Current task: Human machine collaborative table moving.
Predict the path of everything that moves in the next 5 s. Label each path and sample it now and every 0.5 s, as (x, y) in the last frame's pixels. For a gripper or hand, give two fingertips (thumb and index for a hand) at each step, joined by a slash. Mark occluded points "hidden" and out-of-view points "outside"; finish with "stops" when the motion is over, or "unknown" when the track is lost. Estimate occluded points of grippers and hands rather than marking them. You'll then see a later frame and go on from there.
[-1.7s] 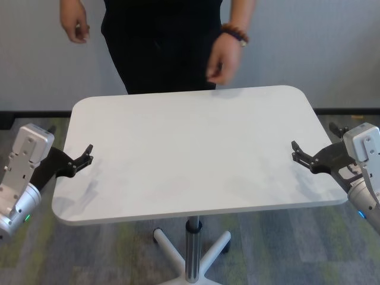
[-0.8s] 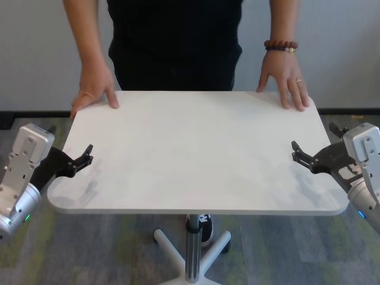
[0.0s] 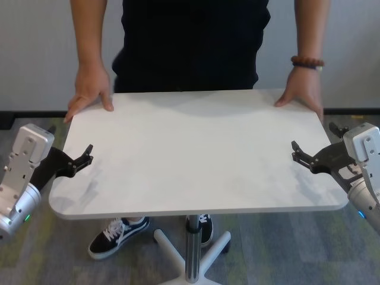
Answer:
left gripper: (91, 146)/(54, 126) (91, 146)/(54, 126) (85, 145)/(46, 125) (64, 156)/(23, 132) (47, 187)/(9, 175) (37, 226)/(7, 236) (32, 244)/(18, 271) (36, 232)/(50, 266) (54, 235)/(64, 268) (69, 226)/(77, 258) (82, 218)/(89, 250)
right gripper: (293, 142)/(331, 124) (293, 142)/(331, 124) (291, 145)/(329, 124) (291, 155)/(331, 132) (299, 174)/(320, 166) (312, 195)/(299, 215) (318, 210)/(288, 246) (316, 216)/(294, 251) (314, 214)/(296, 249) (315, 211)/(297, 247) (317, 206)/(298, 243)
hand on the left: (110, 110)/(65, 121) (106, 111)/(64, 124) (88, 105)/(66, 114) (77, 103)/(70, 109) (78, 104)/(73, 110) (80, 104)/(75, 108) (85, 102)/(77, 105) (92, 96)/(83, 100) (91, 97)/(80, 104) (91, 97)/(78, 109) (92, 97)/(78, 111)

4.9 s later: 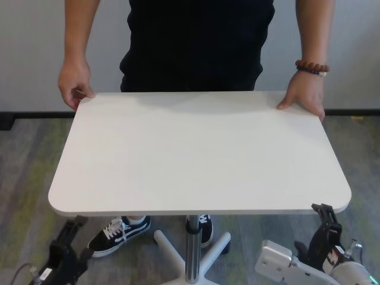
left gripper: (81, 220)/(88, 252) (83, 213)/(90, 245) (85, 207)/(91, 239) (86, 200)/(93, 233) (87, 198)/(94, 230) (89, 195)/(96, 227) (91, 191)/(99, 223) (96, 191)/(103, 223) stops
right gripper: (317, 207)/(298, 244) (315, 201)/(297, 238) (313, 196)/(297, 232) (311, 190)/(296, 226) (308, 185)/(295, 220) (302, 177)/(290, 212) (297, 174)/(287, 208) (296, 171)/(286, 205) (294, 170)/(285, 205) (292, 170)/(283, 204) (291, 169)/(283, 203)
hand on the left: (92, 97)/(78, 110) (91, 98)/(77, 112) (90, 98)/(75, 113) (90, 99)/(74, 114) (90, 99)/(74, 114) (87, 100)/(75, 108) (85, 101)/(72, 113) (82, 102)/(69, 118) (82, 102)/(67, 121) stops
hand on the right: (278, 108)/(322, 121) (278, 107)/(321, 120) (277, 107)/(320, 118) (276, 106)/(319, 117) (276, 106)/(319, 117) (275, 105)/(318, 115) (274, 104)/(316, 113) (272, 102)/(314, 109) (271, 103)/(311, 106) stops

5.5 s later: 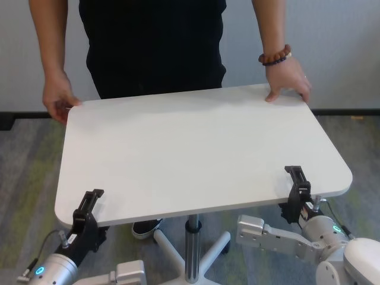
white rolling table: (197, 159) (196, 158) (196, 158) (196, 158) (196, 158) (196, 158) (196, 158) (196, 158) (196, 157) (194, 155) (194, 151)
left gripper: (99, 192)/(106, 223) (99, 191)/(106, 223) (99, 191)/(106, 223) (99, 193)/(106, 221) (101, 197)/(105, 217) (101, 201)/(104, 213) (102, 202)/(103, 212) (102, 202)/(103, 212) (101, 201)/(103, 211) (100, 197)/(102, 207) (100, 190)/(102, 201)
right gripper: (290, 169)/(282, 202) (289, 165)/(281, 198) (289, 165)/(281, 198) (289, 166)/(281, 197) (288, 169)/(282, 192) (287, 173)/(283, 187) (286, 174)/(284, 185) (286, 174)/(284, 185) (286, 174)/(284, 185) (285, 170)/(283, 182) (284, 166)/(282, 178)
hand on the left: (78, 105)/(65, 123) (77, 106)/(64, 122) (79, 116)/(64, 119) (81, 116)/(65, 119) (81, 117)/(64, 119) (80, 117)/(65, 118) (77, 116)/(68, 116) (69, 115)/(76, 113) (77, 109)/(85, 110) (88, 104)/(95, 106) (87, 100)/(95, 102)
hand on the right: (267, 100)/(306, 102) (265, 98)/(303, 100) (265, 98)/(304, 100) (268, 99)/(305, 100) (279, 101)/(305, 100) (283, 102)/(306, 102) (297, 110)/(312, 110) (321, 128)/(326, 129) (330, 144)/(335, 141) (339, 155)/(343, 148) (339, 151)/(343, 145)

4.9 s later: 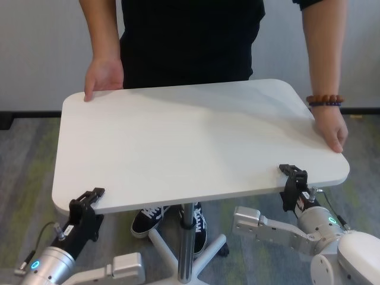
white rolling table: (194, 151) (195, 148) (198, 145) (199, 140) (200, 136) (201, 132) (204, 130) (206, 128) (209, 126) stops
left gripper: (100, 191)/(102, 201) (101, 187)/(103, 198) (108, 182)/(110, 192) (114, 176)/(116, 187) (117, 169)/(119, 179) (121, 164)/(123, 174) (127, 160)/(128, 171) (130, 159)/(132, 169) (132, 155)/(133, 165) stops
right gripper: (284, 167)/(282, 179) (284, 164)/(283, 176) (286, 159)/(284, 171) (287, 153)/(285, 165) (287, 147)/(285, 159) (287, 143)/(285, 155) (288, 142)/(286, 153) (287, 141)/(285, 152) (286, 139)/(283, 151) (285, 140)/(282, 151) (282, 139)/(280, 151)
hand on the left: (87, 100)/(95, 103) (87, 97)/(95, 100) (90, 91)/(97, 94) (92, 87)/(100, 90) (94, 81)/(102, 84) (98, 77)/(105, 79) (103, 73)/(110, 76) (109, 69)/(115, 72) (114, 67)/(120, 70) (118, 68)/(123, 71) (118, 68)/(123, 71)
hand on the right: (339, 151)/(343, 146) (341, 148)/(344, 142) (344, 143)/(347, 137) (345, 138)/(347, 131) (343, 132)/(346, 126) (343, 129)/(346, 122) (343, 128)/(346, 121) (343, 128)/(346, 121) (343, 128)/(347, 121) (343, 129)/(346, 122) (340, 129)/(344, 122)

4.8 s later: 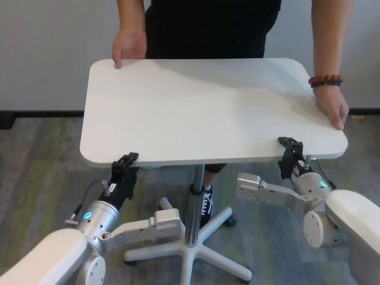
left gripper: (134, 155)/(135, 165) (135, 154)/(136, 164) (136, 153)/(137, 163) (137, 154)/(138, 164) (135, 154)/(137, 164) (135, 154)/(136, 164) (135, 153)/(136, 164) (135, 152)/(137, 164) (135, 150)/(138, 164) (135, 145)/(140, 168) (134, 143)/(140, 170)
right gripper: (282, 140)/(280, 151) (282, 139)/(280, 150) (283, 138)/(280, 150) (281, 138)/(279, 150) (280, 138)/(278, 149) (279, 138)/(277, 149) (279, 138)/(277, 149) (279, 138)/(277, 150) (279, 138)/(277, 151) (280, 138)/(275, 160) (281, 136)/(273, 165)
hand on the left: (118, 68)/(123, 71) (119, 68)/(124, 71) (121, 68)/(125, 71) (120, 69)/(125, 71) (120, 69)/(124, 71) (119, 68)/(124, 71) (120, 68)/(125, 71) (122, 69)/(126, 71) (124, 69)/(127, 71) (125, 66)/(128, 68) (125, 65)/(128, 67)
hand on the right: (340, 129)/(344, 122) (341, 129)/(344, 122) (341, 129)/(344, 122) (339, 128)/(342, 122) (337, 128)/(341, 122) (337, 128)/(340, 122) (337, 128)/(341, 122) (338, 129)/(341, 122) (338, 129)/(341, 123) (334, 128)/(338, 122) (332, 127)/(336, 121)

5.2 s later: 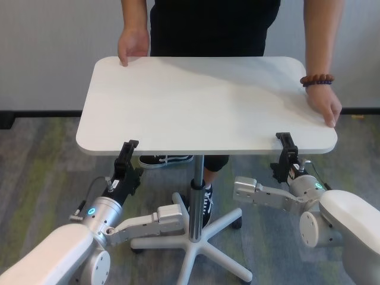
left gripper: (134, 142)/(140, 170) (134, 142)/(139, 169) (133, 143)/(137, 170) (126, 145)/(130, 173) (111, 147)/(116, 176) (103, 150)/(109, 179) (99, 149)/(104, 179) (93, 147)/(99, 178) (83, 133)/(93, 165) (83, 126)/(100, 162) (96, 132)/(118, 173)
right gripper: (281, 135)/(273, 166) (280, 135)/(273, 166) (276, 137)/(270, 168) (270, 142)/(266, 173) (262, 146)/(261, 178) (257, 151)/(257, 184) (253, 154)/(253, 187) (249, 155)/(250, 189) (246, 143)/(244, 178) (243, 123)/(236, 160) (238, 112)/(227, 151)
hand on the left: (125, 65)/(128, 67) (126, 65)/(129, 66) (127, 58)/(123, 60) (117, 51)/(111, 54) (112, 48)/(107, 49) (112, 47)/(106, 49) (113, 48)/(108, 50) (116, 51)/(111, 53) (114, 51)/(109, 53) (113, 51)/(107, 53) (116, 53)/(110, 55)
hand on the right: (331, 126)/(335, 121) (330, 126)/(335, 125) (308, 95)/(321, 99) (277, 72)/(301, 82) (256, 64)/(288, 78) (251, 62)/(284, 77) (248, 61)/(281, 75) (244, 59)/(278, 71) (247, 57)/(277, 70) (253, 56)/(275, 68) (252, 56)/(273, 68)

